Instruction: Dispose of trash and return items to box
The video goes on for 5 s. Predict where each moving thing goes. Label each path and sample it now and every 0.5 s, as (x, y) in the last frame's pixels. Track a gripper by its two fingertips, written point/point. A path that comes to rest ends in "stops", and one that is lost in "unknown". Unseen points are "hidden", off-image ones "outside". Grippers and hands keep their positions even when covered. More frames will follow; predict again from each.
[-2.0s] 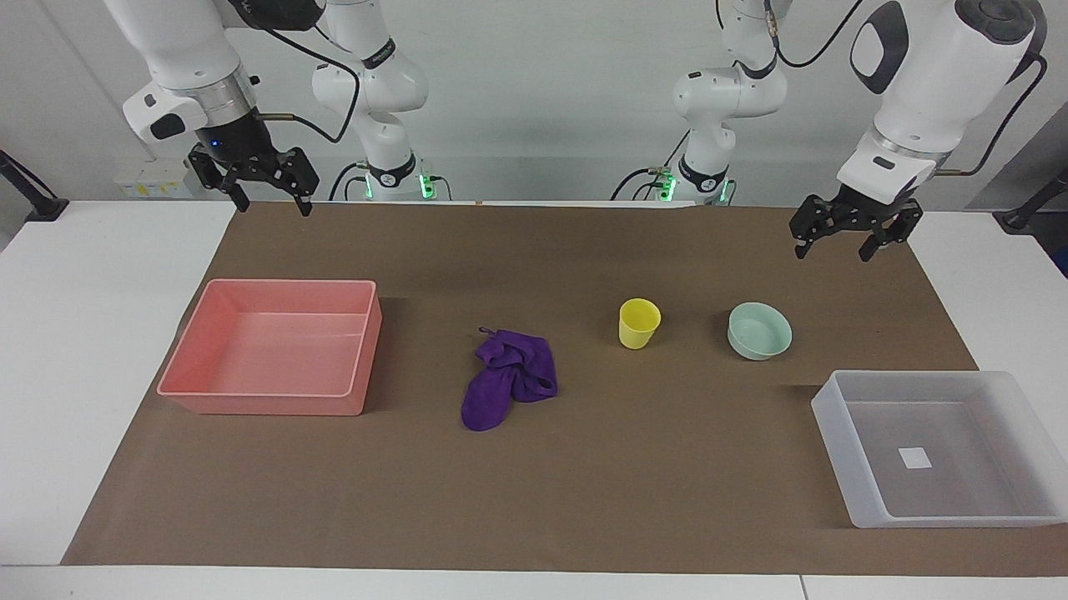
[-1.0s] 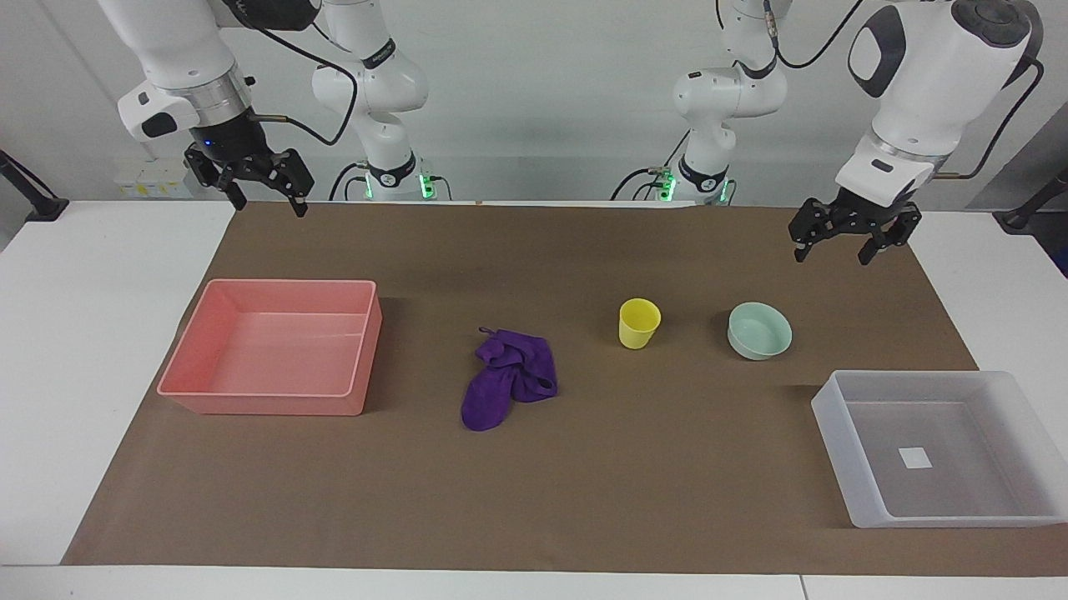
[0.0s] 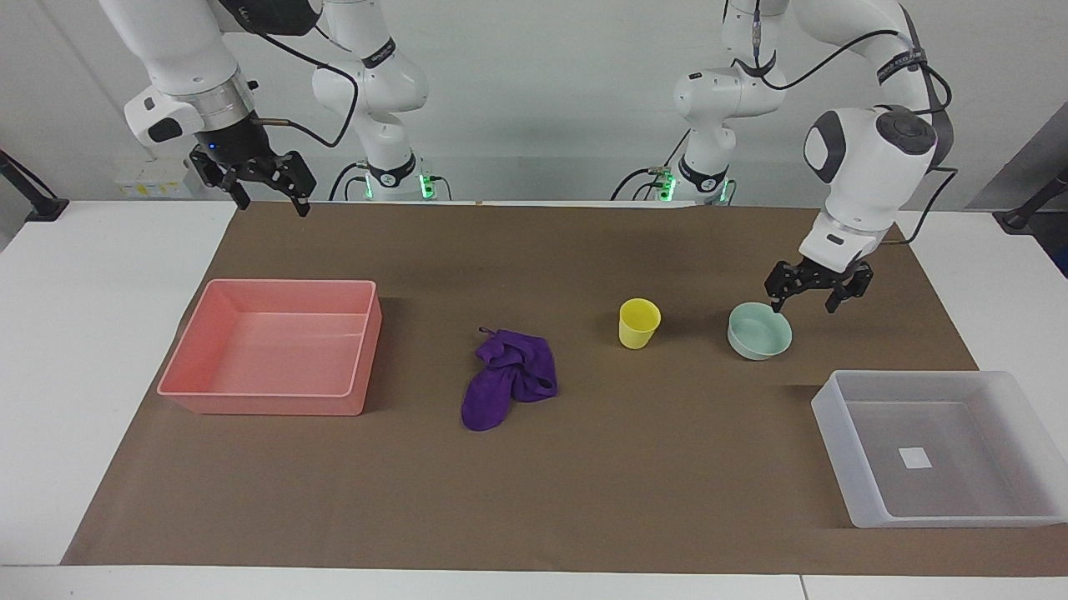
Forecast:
mint green bowl: (759, 330) (759, 330) (759, 330) (761, 330) (792, 332) (874, 365) (926, 407) (934, 440) (930, 445) stops
purple cloth: (509, 377) (509, 377) (509, 377) (509, 377) (509, 377) (509, 377) (509, 377) (508, 377) (498, 371) (467, 350) (401, 319)
robot's left gripper: (778, 309)/(829, 309) (768, 334)/(813, 333) (762, 332)/(800, 331) (780, 335)/(782, 335) (825, 331)/(826, 331) (913, 363)/(915, 363) (965, 404)/(967, 404) (964, 440)/(965, 440) (962, 444)/(963, 444) (961, 438)/(974, 436) (945, 404)/(1008, 402)
robot's right gripper: (247, 205)/(303, 212) (248, 206)/(304, 211) (251, 214)/(309, 218) (310, 266)/(368, 264) (378, 323)/(433, 317) (447, 357)/(495, 348) (488, 373)/(533, 360) (495, 378)/(524, 369) (499, 365)/(503, 365) (460, 345)/(465, 345) (401, 305)/(406, 305)

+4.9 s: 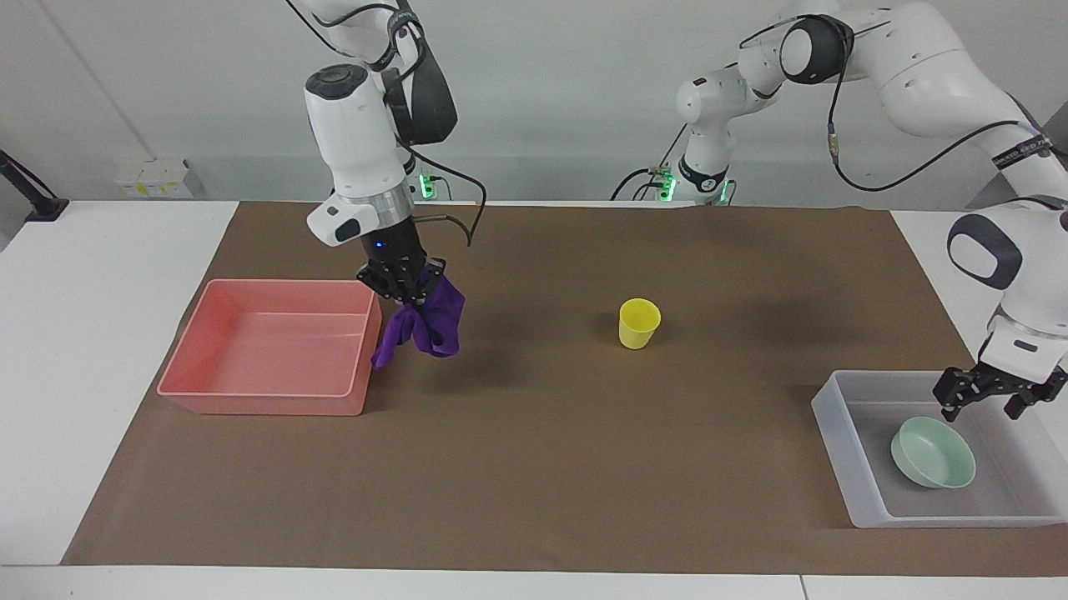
purple cloth: (420, 322) (329, 307) (282, 319) (282, 339) (285, 350) stops
yellow cup: (639, 323) (639, 323) (639, 323) (639, 323) (639, 323) (646, 330) (691, 342) (826, 370) (920, 399) (940, 425) (933, 436)
robot's left gripper: (953, 417)/(1009, 415) (878, 363)/(939, 366) (750, 336)/(804, 338) (659, 329)/(707, 330) (646, 330)/(683, 331) (659, 334)/(661, 334) (711, 344)/(713, 344) (847, 370)/(849, 370) (948, 399)/(950, 398) (964, 426)/(965, 426) (950, 431)/(960, 429)
robot's right gripper: (413, 315)/(418, 314) (322, 298)/(327, 298) (272, 317)/(277, 317) (270, 341)/(275, 341) (279, 354)/(283, 354) (263, 350)/(302, 351) (298, 324)/(346, 328) (279, 269)/(331, 273) (255, 200)/(311, 204) (236, 195)/(295, 201) (243, 189)/(302, 193)

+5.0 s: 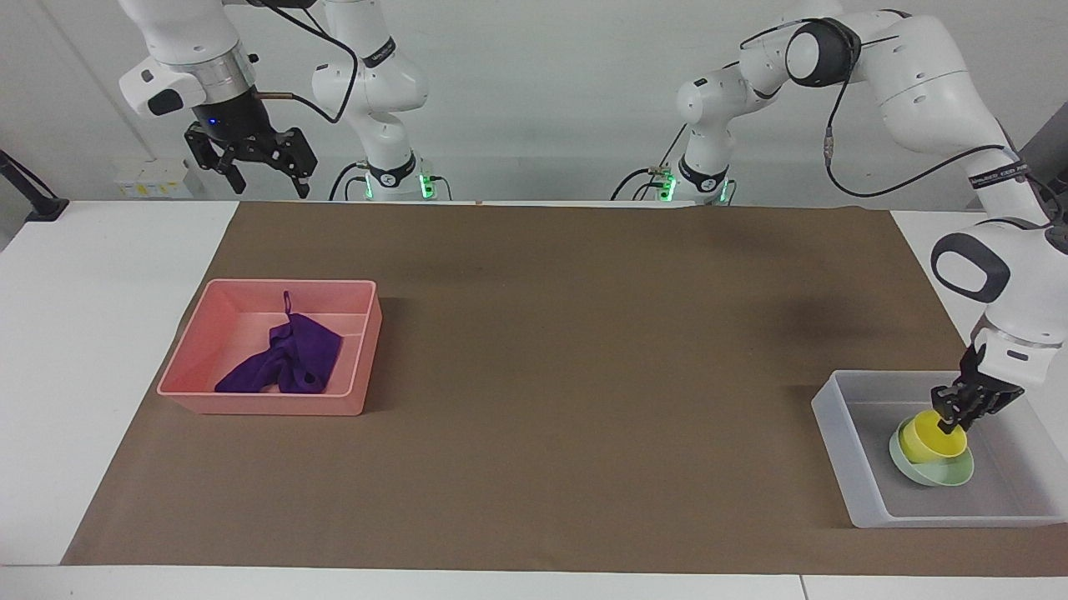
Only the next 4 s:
robot's left gripper: (949, 431)/(962, 429) (931, 427)/(984, 424) (863, 379)/(924, 386) (840, 328)/(903, 338) (828, 268)/(891, 278) (801, 249)/(864, 260) (805, 239)/(868, 249) (813, 241)/(874, 249) (819, 242)/(881, 249)

